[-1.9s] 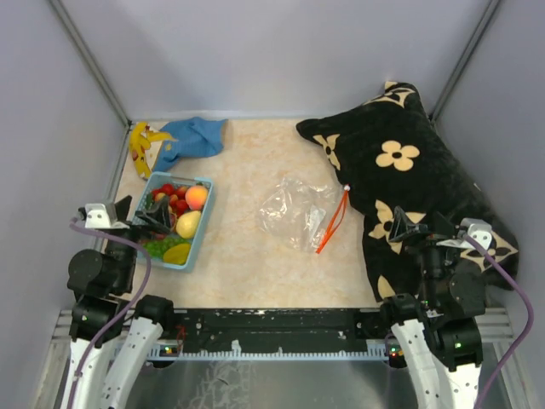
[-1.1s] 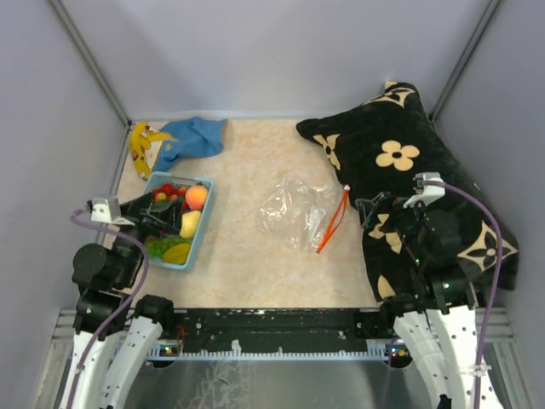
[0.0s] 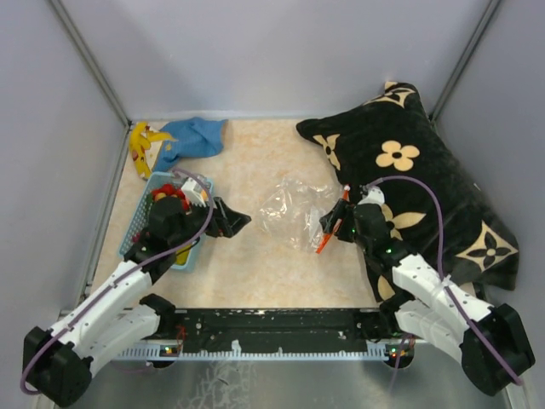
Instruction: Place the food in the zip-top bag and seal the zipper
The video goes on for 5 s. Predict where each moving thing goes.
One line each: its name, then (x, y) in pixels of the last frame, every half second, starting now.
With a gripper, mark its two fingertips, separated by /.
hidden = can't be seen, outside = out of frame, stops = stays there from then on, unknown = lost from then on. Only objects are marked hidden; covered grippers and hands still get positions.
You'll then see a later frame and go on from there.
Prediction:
clear zip-top bag with orange zipper: (301, 214) (299, 212) (298, 208) (298, 206) (297, 207) (296, 214) (291, 213) (291, 214) (291, 215) (292, 215) (289, 211)
robot's left gripper: (232, 215)/(250, 218) (254, 227)/(274, 234) (273, 216)/(295, 227) (282, 218)/(305, 231) (284, 219)/(300, 227) (286, 222)/(286, 222) (282, 224)/(282, 224) (284, 227)/(284, 227) (282, 228)/(285, 229) (276, 213)/(296, 222) (277, 206)/(283, 208)
robot's right gripper: (322, 219)/(340, 224) (319, 216)/(330, 219) (315, 212)/(316, 212) (307, 209)/(307, 209) (297, 212)/(297, 212) (297, 209)/(299, 210) (315, 213)/(329, 216) (306, 215)/(321, 219) (310, 216)/(310, 216) (307, 207)/(308, 207) (308, 203)/(309, 203)

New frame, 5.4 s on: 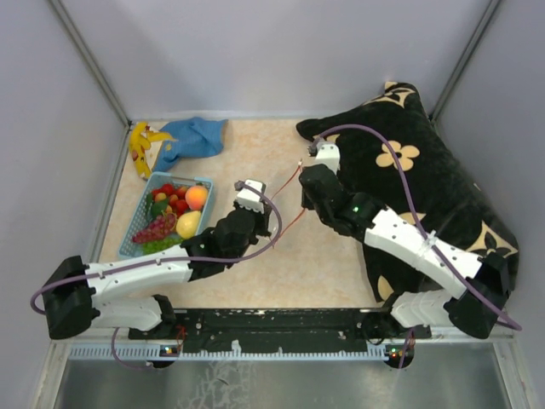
clear zip-top bag with orange zipper: (284, 204) (282, 197) (284, 196) (290, 195) (303, 206) (295, 203) (286, 199) (284, 195) (285, 194) (292, 191) (297, 190)
robot's left gripper: (271, 206)/(271, 206) (271, 197)/(271, 197) (264, 195)/(264, 195) (268, 205)/(268, 205) (272, 192)/(282, 194) (274, 186)/(283, 188) (270, 188)/(270, 188) (265, 191)/(265, 191) (261, 200)/(261, 200) (256, 197)/(269, 198) (212, 189)/(237, 184)
robot's right gripper: (305, 189)/(313, 189) (293, 196)/(305, 196) (307, 202)/(312, 202) (320, 177)/(321, 176) (307, 182)/(307, 182) (299, 183)/(300, 183) (292, 193)/(303, 188) (306, 194)/(307, 194) (325, 186)/(326, 185) (319, 183)/(320, 183) (319, 183)/(320, 183)

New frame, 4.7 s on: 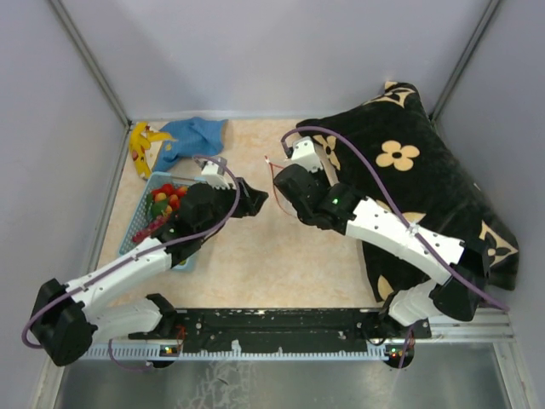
clear zip-top bag with orange zipper: (295, 190) (298, 189) (294, 190) (293, 189) (293, 188) (293, 188) (289, 190) (282, 194) (276, 200) (272, 202) (267, 203)
orange peach: hidden hidden (197, 198) (197, 199) (203, 203) (209, 197) (215, 197) (230, 199) (249, 202) stops
bunch of red berries with leaves: (169, 199) (169, 199) (169, 199) (166, 199) (173, 196) (181, 196) stops
robot's left gripper: (247, 192)/(266, 193) (200, 192)/(226, 184) (183, 200)/(207, 190) (183, 201)/(205, 192) (193, 201)/(212, 193) (201, 193)/(220, 186) (203, 188)/(220, 183) (226, 188)/(240, 188) (246, 190)/(257, 190) (249, 189)/(264, 190) (246, 194)/(266, 195)
robot's right gripper: (320, 182)/(321, 182) (318, 184)/(319, 183) (316, 184)/(317, 184) (315, 185)/(315, 185) (314, 186)/(315, 186) (316, 186)/(316, 186) (307, 187)/(307, 186) (295, 188)/(296, 188) (284, 193)/(284, 193) (273, 198)/(274, 197) (271, 193)/(272, 193)

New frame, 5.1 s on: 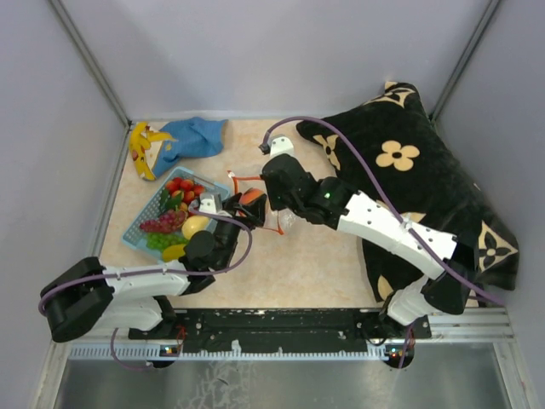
clear zip-top bag with orange zipper: (267, 203) (266, 201) (266, 200) (272, 198) (281, 196) (285, 196) (287, 195) (286, 195) (286, 195) (284, 195) (282, 195)
orange peach: (253, 202) (266, 201) (280, 206) (277, 206) (283, 201) (284, 199) (285, 199) (285, 199) (285, 199) (283, 200) (281, 202)
yellow pear: (196, 228) (196, 228) (196, 228) hidden (196, 228) (196, 228) (196, 228) (195, 228) (194, 225) (206, 216) (224, 206)
robot's left gripper: (244, 193)/(265, 194) (243, 189)/(268, 190) (242, 183)/(270, 186) (217, 190)/(247, 190) (193, 203)/(222, 197) (182, 222)/(206, 208) (181, 237)/(201, 217) (187, 238)/(205, 218) (184, 231)/(201, 213) (182, 220)/(198, 204) (206, 205)/(224, 200)
robot's right gripper: (271, 193)/(272, 192) (272, 193)/(272, 192) (275, 190)/(275, 190) (281, 191)/(282, 190) (295, 187)/(295, 187) (301, 188)/(302, 188) (300, 189)/(300, 189) (298, 189)/(299, 189) (297, 190)/(298, 189) (294, 193)/(295, 193) (291, 188)/(291, 188)

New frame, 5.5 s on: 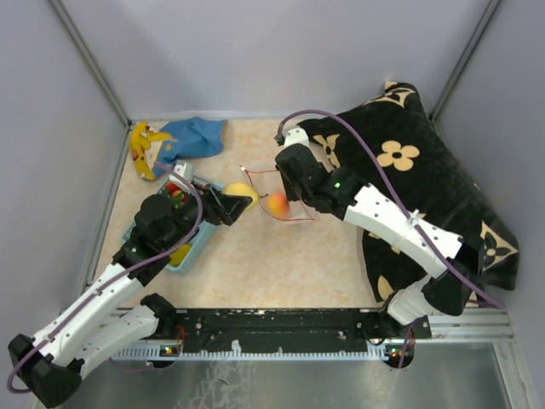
clear zip-top bag with orange zipper: (279, 195) (278, 197) (280, 198) (277, 200) (277, 202) (277, 203) (276, 205) (275, 201) (277, 193) (289, 190) (299, 196)
orange peach: (278, 204) (279, 209) (284, 207) (286, 206) (286, 206) (283, 207) (271, 213) (263, 211) (255, 203) (277, 197) (297, 204)
yellow pear: (240, 196) (260, 193) (264, 195) (259, 202) (272, 206) (287, 211) (282, 218) (279, 217) (277, 214) (295, 212) (317, 214)
robot's left gripper: (232, 193)/(250, 198) (255, 185)/(272, 201) (260, 182)/(278, 200) (249, 193)/(269, 209) (255, 184)/(276, 200) (253, 187)/(276, 205) (235, 185)/(260, 191) (238, 203)/(248, 204) (256, 170)/(256, 170) (263, 170)/(263, 170) (248, 167)/(271, 172)
robot's right gripper: (291, 184)/(291, 183) (286, 185)/(287, 185) (292, 184)/(292, 184) (284, 185)/(284, 185) (280, 186)/(280, 186) (279, 188)/(280, 188) (281, 187)/(282, 187) (281, 186)/(282, 186) (309, 183)/(309, 183) stops

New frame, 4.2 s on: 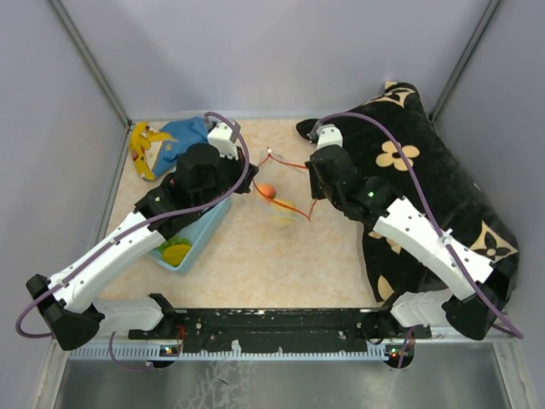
clear zip-top bag with orange zipper: (284, 187) (294, 193) (297, 198) (303, 195) (305, 199) stops
orange peach: (266, 193) (286, 200) (288, 207) (294, 205) (295, 207) (296, 208) (296, 208) (296, 208) (296, 208) (296, 208) (293, 211)
yellow pear: (284, 211) (305, 213) (310, 219) (314, 220) stops
yellow starfruit: (176, 254) (176, 254) (176, 254) (176, 254) (176, 254) (174, 255) (172, 255) (170, 253) (169, 251) (168, 249) (180, 221)
robot's left gripper: (257, 168)/(257, 168) (262, 169)/(270, 171) (234, 172)/(261, 175) (188, 211)/(218, 205) (166, 242)/(192, 226) (164, 259)/(186, 238) (167, 267)/(188, 247) (166, 270)/(184, 249) (166, 266)/(178, 253) (163, 255)/(174, 242) (172, 227)/(184, 216)

